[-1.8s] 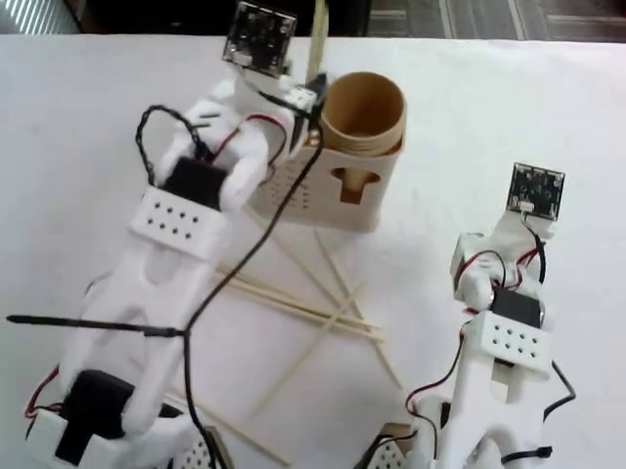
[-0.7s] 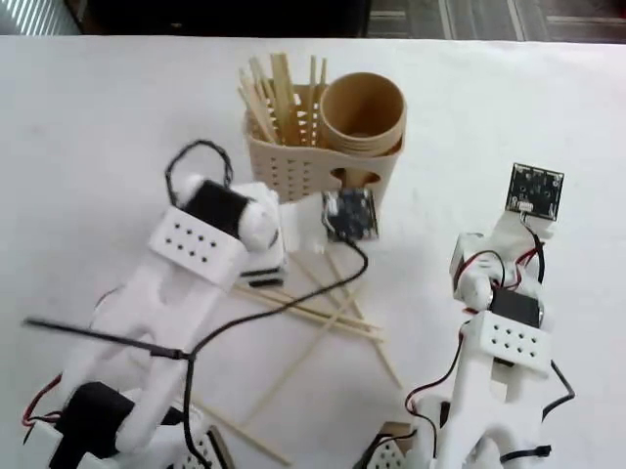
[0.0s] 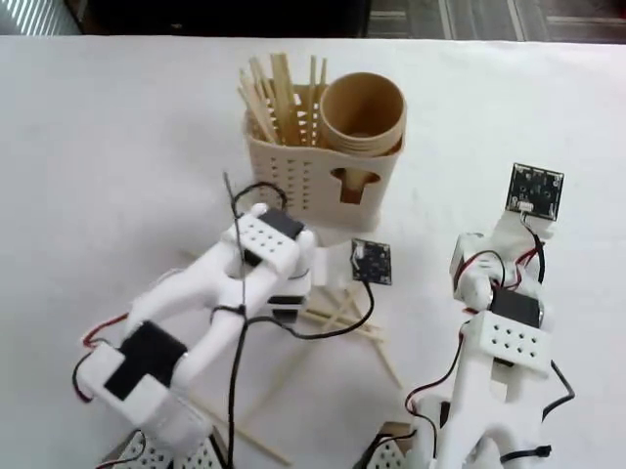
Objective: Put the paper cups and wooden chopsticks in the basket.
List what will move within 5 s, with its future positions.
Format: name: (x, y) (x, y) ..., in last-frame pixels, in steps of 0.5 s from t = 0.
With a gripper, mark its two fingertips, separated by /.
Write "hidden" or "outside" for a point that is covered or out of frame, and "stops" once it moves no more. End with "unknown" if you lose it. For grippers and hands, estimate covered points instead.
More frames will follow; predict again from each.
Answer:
wooden chopstick: (291, 297) (284, 296) (271, 278) (264, 247) (270, 197) (280, 135) (288, 83) (290, 70) (290, 76) (286, 102) (283, 117)
wooden chopstick: (296, 310) (288, 305) (274, 285) (266, 253) (272, 202) (282, 137) (291, 83) (293, 70) (293, 76) (288, 103) (285, 119)
wooden chopstick: (261, 285) (246, 295) (232, 299) (227, 299) stops
wooden chopstick: (358, 309) (370, 305) stops
left gripper: (284, 283)/(285, 320) (284, 292)/(285, 311) (273, 277)/(274, 288) (260, 246)/(262, 257) (263, 196)/(267, 205) (275, 132)/(282, 137) (285, 75)/(296, 78) (289, 56)/(301, 58) (290, 56)/(304, 59) (285, 62)/(314, 70) (272, 63)/(306, 72)

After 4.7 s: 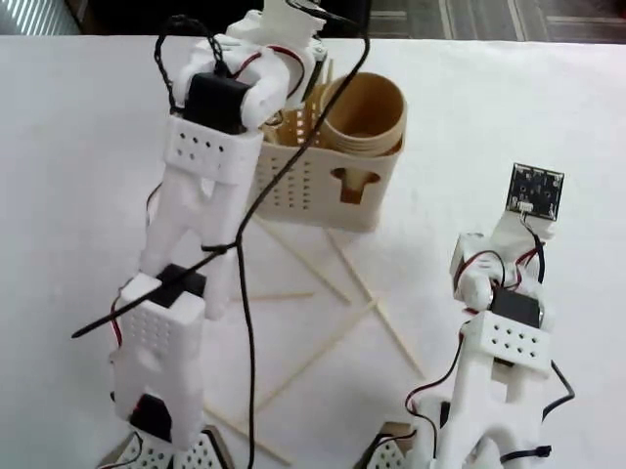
wooden chopstick: (284, 112) (283, 120) (282, 127) (282, 131) (283, 132) (283, 133) (282, 133) (282, 133) (280, 134) stops
wooden chopstick: (286, 114) (285, 122) (284, 131) (284, 134) stops
left gripper: (284, 64)/(318, 74) (265, 61)/(299, 71) (246, 58)/(280, 68) (252, 71)/(284, 84) (274, 95)/(305, 114) (275, 111)/(304, 133) (245, 114)/(271, 137) (241, 156)/(265, 180) (244, 163)/(269, 186) (246, 169)/(272, 192) (249, 176)/(276, 198)

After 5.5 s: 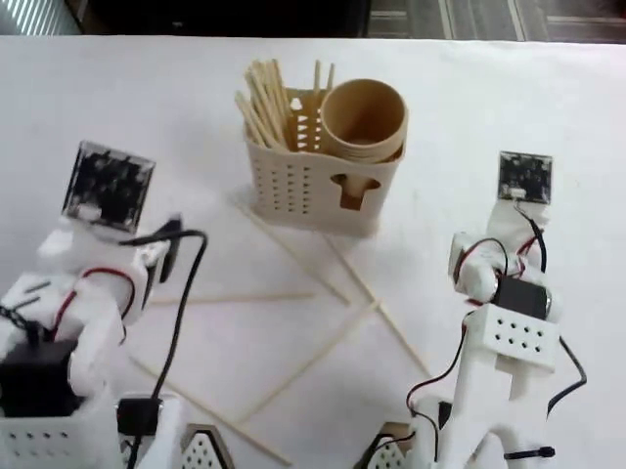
wooden chopstick: (227, 299) (227, 299) (227, 299) (227, 299) (227, 299) (225, 290) (222, 291) (219, 292) (217, 293) stops
wooden chopstick: (291, 251) (291, 251) (291, 251) (291, 251) (291, 253) (271, 276) (262, 283) (252, 291) (246, 297) (245, 299) (244, 302)
left gripper: (145, 209)/(178, 216) (100, 252)/(136, 247) (101, 264)/(140, 257) (94, 266)/(132, 257) (94, 266)/(132, 257) (94, 266)/(132, 257) (93, 266)/(131, 257) (92, 267)/(131, 258) (88, 268)/(126, 258) (78, 271)/(115, 259) (67, 274)/(105, 260)
right gripper: (468, 272)/(485, 273) (378, 296)/(394, 287) (296, 322)/(311, 307) (260, 307)/(278, 283) (261, 295)/(284, 264) (250, 294)/(264, 273) (244, 299)/(256, 280) (237, 304)/(248, 288) (235, 307)/(244, 292) (240, 306)/(247, 293) (222, 311)/(229, 298)

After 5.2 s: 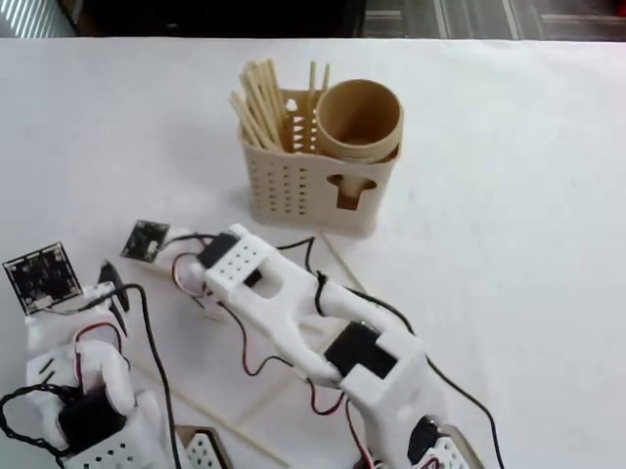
wooden chopstick: (213, 295) (212, 301) (212, 303) (212, 304) (212, 304) (212, 305) (212, 308) (214, 318) (216, 325) stops
wooden chopstick: (244, 303) (246, 311) (246, 312) (246, 313) (246, 313) (246, 313) (246, 315) (248, 322) (247, 327) stops
wooden chopstick: (306, 363) (308, 366) (308, 366) (308, 366) (309, 368) (309, 368) (310, 370) (313, 373) stops
left gripper: (67, 274)/(105, 260) (67, 274)/(105, 260) (67, 274)/(105, 260) (67, 274)/(105, 260) (67, 274)/(105, 260) (67, 274)/(105, 260) (67, 274)/(105, 260) (67, 274)/(105, 260) (67, 274)/(105, 260) (76, 270)/(114, 259) (97, 267)/(135, 262)
right gripper: (218, 310)/(226, 297) (220, 314)/(228, 301) (236, 321)/(244, 309) (237, 320)/(245, 307) (231, 314)/(239, 301) (234, 320)/(242, 307) (234, 325)/(242, 312) (232, 328)/(240, 315) (241, 334)/(248, 322) (261, 317)/(267, 306) (266, 283)/(274, 275)

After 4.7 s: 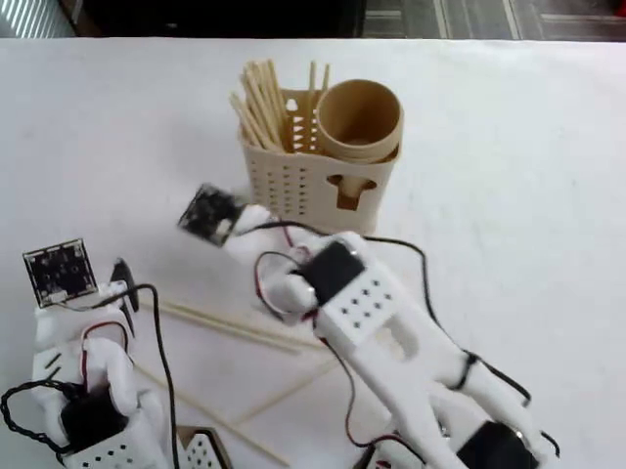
wooden chopstick: (216, 325) (216, 325) (216, 325) (216, 325) (216, 325) (216, 325) (216, 325) (221, 320) (222, 315) (212, 269) (205, 140)
wooden chopstick: (246, 326) (246, 326) (246, 326) (246, 326) (246, 326) (246, 326) (252, 328) (254, 319) (246, 310) (233, 260) (213, 127)
left gripper: (82, 268)/(120, 258) (107, 266)/(145, 265) (154, 263)/(186, 281) (186, 261)/(209, 294) (207, 269)/(225, 308) (217, 289)/(224, 330) (236, 304)/(238, 344) (248, 312)/(249, 330) (248, 309)/(249, 321) (230, 259)/(233, 270) (207, 126)/(217, 134)
right gripper: (270, 305)/(277, 295) (264, 268)/(273, 261) (300, 299)/(306, 290) (314, 332)/(320, 320) (325, 337)/(332, 324) (330, 331)/(337, 320) (362, 234)/(372, 231) (404, 190)/(413, 188) (407, 189)/(416, 187) (424, 186)/(432, 184) (446, 179)/(455, 178)

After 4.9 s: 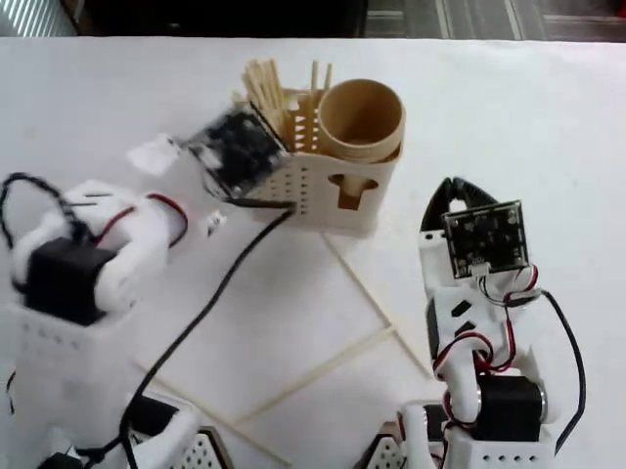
wooden chopstick: (201, 168) (223, 27) (296, 31) (309, 145) stops
wooden chopstick: (209, 156) (226, 10) (299, 16) (313, 119) (312, 124) stops
wooden chopstick: (376, 306) (376, 306) (376, 306) (376, 306) (376, 306) (376, 306) (376, 306) (376, 306) (374, 306) (348, 319) (322, 273)
wooden chopstick: (316, 374) (316, 374) (316, 374) (316, 374) (316, 374) (316, 374) (316, 374) (316, 374) (313, 372) (312, 378) (319, 408)
left gripper: (203, 156)/(212, 164) (219, 6)/(237, 12) (291, 10)/(309, 12) (199, 21)/(249, 37) (141, 122)/(190, 126) (101, 213)/(145, 205) (110, 227)/(152, 219) stops
right gripper: (447, 179)/(456, 178) (443, 180)/(452, 179) (441, 182)/(450, 181) (433, 183)/(442, 182) (393, 254)/(410, 243) (356, 319)/(381, 298) (348, 315)/(376, 293) (356, 309)/(380, 292) (361, 303)/(374, 293) (333, 318)/(342, 309) (313, 275)/(322, 265)

